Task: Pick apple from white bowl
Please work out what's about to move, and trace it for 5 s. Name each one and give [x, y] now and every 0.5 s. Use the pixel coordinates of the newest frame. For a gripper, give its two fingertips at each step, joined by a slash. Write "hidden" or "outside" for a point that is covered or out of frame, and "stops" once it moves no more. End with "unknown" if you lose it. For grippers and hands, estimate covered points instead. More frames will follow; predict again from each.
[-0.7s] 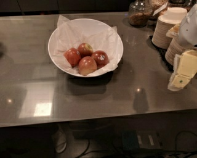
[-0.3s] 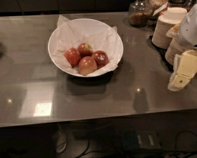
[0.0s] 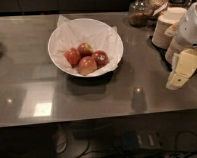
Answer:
robot gripper with yellow fingers: [171, 87]/[166, 33] [158, 81]/[152, 29] [154, 79]/[147, 28] [141, 70]/[139, 19] [128, 60]/[128, 23] [118, 55]/[117, 29] [113, 59]/[111, 29] [109, 60]/[106, 32] [105, 60]/[101, 34] [102, 61]/[98, 36] [101, 63]/[97, 39]

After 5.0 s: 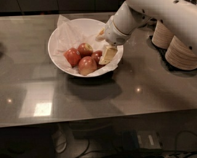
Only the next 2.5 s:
robot gripper with yellow fingers: [101, 63]/[97, 39] [100, 65]/[96, 43] [99, 67]/[95, 48] [100, 69]/[94, 48] [100, 69]/[94, 48] [101, 68]/[96, 50]

